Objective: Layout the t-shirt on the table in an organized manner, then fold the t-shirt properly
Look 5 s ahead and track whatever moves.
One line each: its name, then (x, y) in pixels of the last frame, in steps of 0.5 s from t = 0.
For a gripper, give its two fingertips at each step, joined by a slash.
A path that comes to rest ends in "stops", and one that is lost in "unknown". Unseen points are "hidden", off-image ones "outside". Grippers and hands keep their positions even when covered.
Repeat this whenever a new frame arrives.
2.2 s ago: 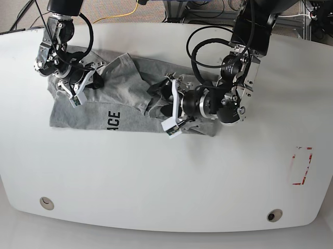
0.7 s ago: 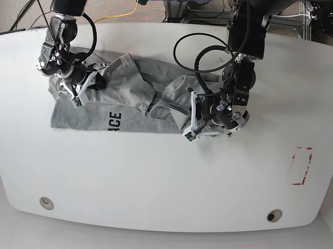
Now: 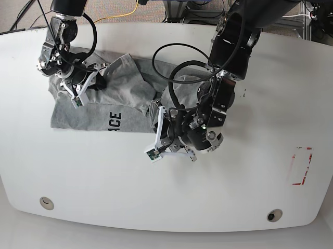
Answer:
robot's left gripper: (158, 137)/(155, 133) (205, 129)/(201, 126) (209, 116)/(205, 113) (214, 112)/(211, 110) (217, 111)/(213, 109) stops
robot's right gripper: (103, 86)/(102, 86) (103, 86)/(101, 87) (103, 87)/(102, 87) (103, 98)/(90, 103) (67, 109)/(42, 107) (61, 95)/(42, 88) (62, 97)/(44, 89) (65, 100)/(48, 93) (80, 104)/(62, 98) (78, 98)/(75, 97) (72, 96)/(70, 95)

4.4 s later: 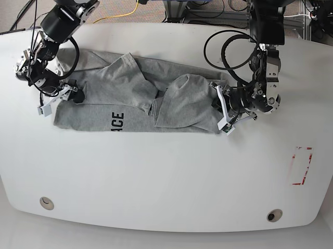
grey printed t-shirt: (136, 95) (135, 95) (134, 95) (133, 95) (140, 94) (147, 94) (150, 94) stops
robot's left gripper: (217, 110)/(213, 108) (217, 110)/(213, 107) (206, 107)/(203, 104) (186, 103)/(184, 100) (182, 103)/(179, 100) (182, 103)/(179, 100) (181, 103)/(178, 100) (182, 104)/(179, 101) (182, 110)/(179, 107) (206, 133)/(202, 130) (255, 140)/(250, 138)
robot's right gripper: (80, 100)/(72, 97) (74, 95)/(72, 95) (83, 105)/(80, 106) (117, 108)/(114, 109) (143, 112)/(140, 114) (153, 112)/(150, 114) (179, 100)/(154, 120) (153, 104)/(126, 121) (145, 104)/(118, 122) (155, 103)/(131, 122) (147, 105)/(135, 114)

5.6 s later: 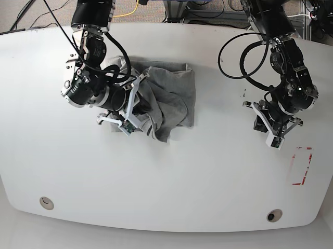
grey printed t-shirt: (151, 95) (162, 93) (172, 90) (172, 89) (172, 89) (172, 89) (172, 88) stops
robot's left gripper: (260, 134)/(256, 132) (260, 131)/(255, 129) (259, 128)/(255, 127) (258, 128)/(254, 127) (259, 128)/(255, 126) (259, 126)/(254, 124) (264, 128)/(260, 126) (269, 132)/(264, 131) (281, 132)/(277, 131) (293, 130)/(289, 129) (302, 131)/(298, 130)
robot's right gripper: (147, 109)/(145, 111) (183, 93)/(181, 94) (201, 78)/(181, 103) (175, 87)/(153, 110) (178, 81)/(157, 102) (195, 65)/(184, 82) (217, 68)/(209, 86) (197, 91)/(187, 107) (168, 110)/(156, 120) (196, 105)/(185, 115) (214, 119)/(204, 129)

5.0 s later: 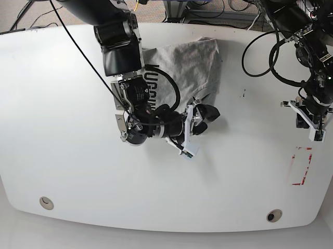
grey printed t-shirt: (173, 85) (173, 85) (173, 85) (173, 85) (173, 85) (173, 85) (174, 88) (176, 89) (176, 88) (176, 88) (180, 89)
robot's left gripper: (302, 131)/(298, 130) (264, 115)/(260, 113) (216, 95)/(213, 91) (208, 106)/(204, 102) (200, 95)/(196, 91) (201, 77)/(197, 74) (203, 89)/(200, 86) (193, 116)/(191, 113) (191, 132)/(188, 128) (188, 86)/(185, 82) (196, 84)/(193, 80)
robot's right gripper: (215, 118)/(204, 128) (175, 131)/(163, 144) (152, 104)/(141, 117) (149, 94)/(138, 108) (148, 99)/(136, 112) (145, 123)/(141, 126) (151, 106)/(147, 108) (156, 79)/(153, 82) (165, 83)/(162, 87) (151, 97)/(148, 100) (156, 91)/(153, 94)

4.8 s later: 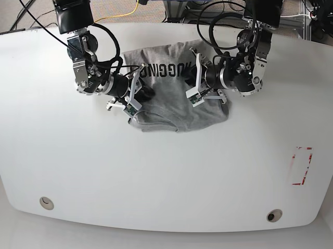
grey printed t-shirt: (176, 88) (185, 89) (189, 90) (191, 90) (191, 90) (210, 94) (251, 98) (281, 98) (287, 95) (287, 92) (294, 89)
robot's left gripper: (185, 83)/(183, 79) (207, 88)/(205, 84) (206, 98)/(203, 94) (175, 111)/(171, 107) (154, 103)/(149, 102) (172, 93)/(168, 91) (223, 92)/(219, 91) (262, 92)/(259, 90) (268, 90)/(264, 88) (283, 118)/(279, 117) (285, 116)/(281, 116)
robot's right gripper: (152, 96)/(149, 99) (162, 88)/(159, 91) (151, 109)/(147, 113) (116, 111)/(112, 114) (101, 108)/(97, 110) (103, 104)/(98, 107) (103, 103)/(99, 106) (105, 105)/(101, 108) (107, 104)/(103, 107) (107, 104)/(102, 106) (110, 103)/(106, 106)

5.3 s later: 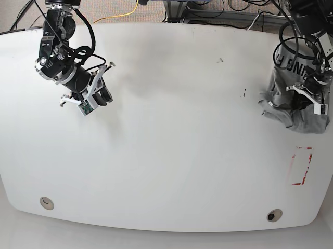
grey printed t-shirt: (300, 88) (312, 84) (319, 82) stops
robot's left gripper: (301, 108)/(297, 108) (312, 110)/(308, 110) (324, 109)/(320, 108) (329, 131)/(326, 131) (289, 151)/(285, 149) (244, 142)/(239, 140) (231, 99)/(227, 97) (228, 54)/(223, 52) (231, 17)/(227, 15) outside (231, 1)/outside
robot's right gripper: (110, 102)/(106, 105) (111, 98)/(107, 101) (104, 98)/(100, 100) (105, 98)/(101, 101) (106, 118)/(102, 121) (98, 120)/(93, 122) (92, 91)/(87, 92) (99, 44)/(94, 45) (109, 0)/(104, 1) outside outside

